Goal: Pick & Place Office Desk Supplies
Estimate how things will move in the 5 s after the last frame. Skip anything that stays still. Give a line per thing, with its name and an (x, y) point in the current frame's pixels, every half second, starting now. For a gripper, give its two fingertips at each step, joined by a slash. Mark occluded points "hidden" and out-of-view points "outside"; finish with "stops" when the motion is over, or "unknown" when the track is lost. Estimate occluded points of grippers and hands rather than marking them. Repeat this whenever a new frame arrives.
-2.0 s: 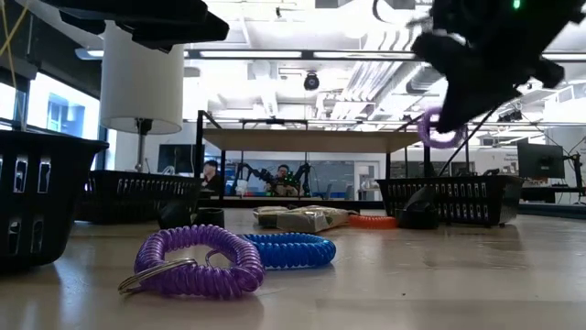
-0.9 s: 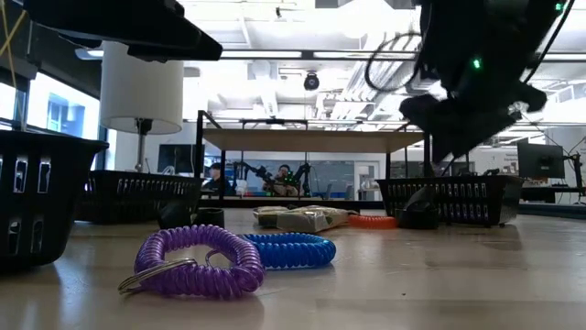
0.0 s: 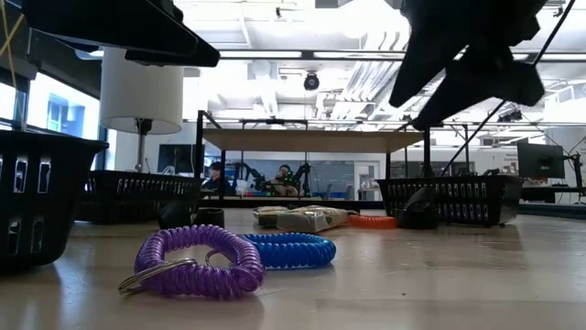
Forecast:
black strap: (419, 200) (419, 200) (419, 200) (419, 200) (419, 200) (415, 195) (385, 147) (328, 30) hidden hidden hidden
black tape roll: (418, 219) (418, 219) (418, 219) (418, 219) (418, 219) (414, 219) (391, 221) stops
robot's left gripper: (214, 55)/(192, 43) (210, 54)/(187, 40) (210, 54)/(187, 40) (210, 54)/(187, 40) (210, 54)/(187, 40) (210, 54)/(187, 40) (210, 54)/(187, 41) (216, 46)/(194, 31) outside outside outside
robot's right gripper: (398, 108)/(418, 128) (409, 174)/(435, 186) (421, 185)/(447, 191) (415, 186)/(441, 192) (404, 198)/(428, 203) (422, 205)/(423, 205) (403, 150)/(403, 150) outside outside outside outside

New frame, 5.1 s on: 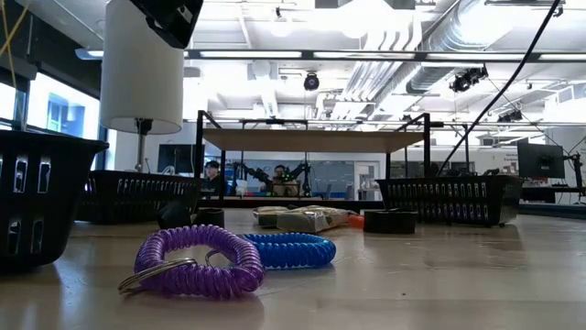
black strap: hidden hidden hidden (170, 89) (134, 144) (135, 152) (136, 152) hidden hidden hidden hidden
robot's left gripper: outside outside outside (159, 99)/(159, 99) (135, 140)/(135, 140) (128, 147)/(129, 147) (135, 142)/(136, 143) (132, 140)/(137, 146) (142, 113)/(147, 119) (137, 88)/(131, 90) (146, 70)/(136, 68)
robot's right gripper: outside outside outside outside/(295, 3) outside/(296, 4) outside outside outside outside/(306, 17) (300, 155)/(300, 157) (297, 173)/(297, 173)

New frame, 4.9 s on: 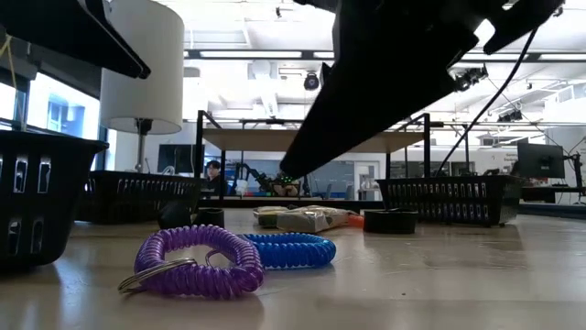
blue coil keychain: (280, 250) (280, 250) (280, 250) (280, 250) (280, 250) (278, 251) (277, 252) (315, 213) (377, 148) (422, 74) (461, 150)
purple coil keychain: (197, 262) (197, 262) (197, 262) (197, 262) (197, 262) (194, 262) (192, 262) (213, 258) (248, 251) stops
robot's left gripper: (147, 71)/(139, 69) (146, 70)/(135, 68) (146, 70)/(135, 68) (144, 72)/(133, 69) (145, 70)/(134, 66) (145, 69)/(134, 66) (146, 69)/(135, 65) (146, 69)/(135, 65) (146, 71)/(134, 67) (159, 107)/(151, 111) (163, 88)/(139, 85)
robot's right gripper: (294, 170)/(295, 171) (288, 162)/(288, 161) (273, 157)/(281, 161) (291, 177)/(297, 176) (289, 175)/(294, 174) (278, 236)/(282, 221) (286, 284)/(290, 266) (287, 271)/(287, 270) (359, 134)/(359, 134) (416, 61)/(416, 61) (463, 136)/(463, 136)

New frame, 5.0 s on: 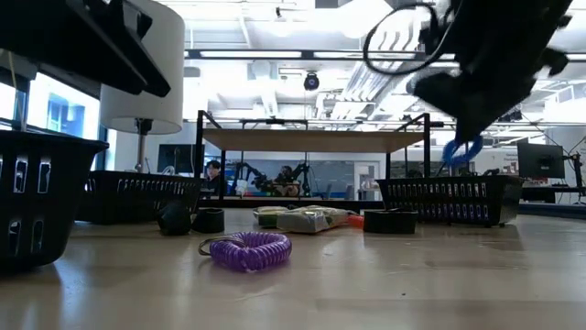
shiny wrapped packet: (311, 219) (311, 219) (311, 219) (311, 219) (311, 219) (311, 219) (311, 219) (311, 219) (311, 219) (310, 217) (280, 151)
yellow-green tape dispenser: (273, 216) (273, 216) (273, 216) (273, 216) (273, 216) (273, 216) (273, 216) (273, 217) (271, 217) (268, 216) (259, 216)
robot's left gripper: (163, 88)/(139, 85) (164, 74)/(134, 66) (171, 65)/(142, 55) (277, 128)/(277, 122) (306, 155)/(328, 125) (307, 178)/(335, 152) (298, 173)/(333, 161) (296, 204)/(334, 196) (293, 223)/(329, 226) (284, 229)/(303, 237) (294, 177)/(298, 180)
robot's right gripper: (463, 136)/(463, 136) (453, 177)/(458, 174) (439, 146)/(461, 138) (439, 13)/(455, 39) outside outside/(449, 5) outside/(443, 15) stops

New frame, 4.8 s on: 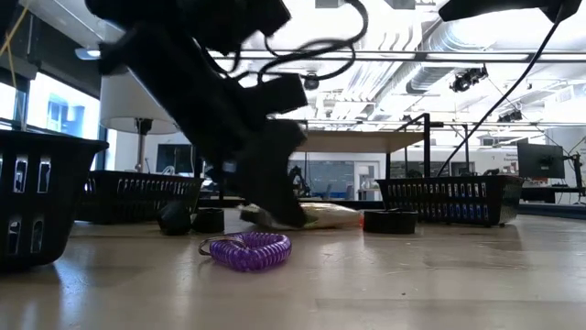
shiny wrapped packet: (305, 216) (244, 53) hidden hidden hidden hidden hidden hidden hidden hidden hidden
robot's left gripper: (288, 222)/(296, 227) (225, 65)/(213, 58) outside outside outside outside outside outside (195, 50)/(168, 23) (213, 171)/(192, 170) (228, 191)/(214, 194)

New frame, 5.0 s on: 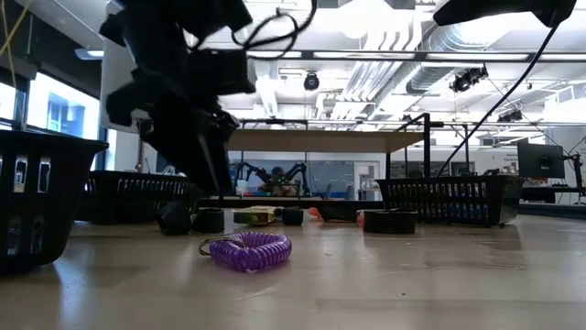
small black strap roll: (208, 220) (208, 220) (208, 220) (207, 219) (204, 217) (207, 217) (214, 202) (211, 132) (175, 101) (155, 130) (136, 159)
robot's left gripper: (228, 191)/(214, 194) (229, 189)/(210, 194) (233, 187)/(217, 193) (229, 208)/(212, 216) (222, 223)/(205, 232) (220, 224)/(212, 229) (219, 221)/(219, 221) (227, 121)/(226, 121) (182, 106)/(182, 106) (137, 155)/(137, 155) (141, 164)/(141, 164)
robot's right gripper: outside/(438, 19) outside/(438, 19) outside/(438, 19) outside/(440, 22) outside/(440, 22) outside/(440, 22) outside/(440, 22) outside/(440, 22) outside/(440, 22) outside/(440, 21) (429, 1)/(436, 37)

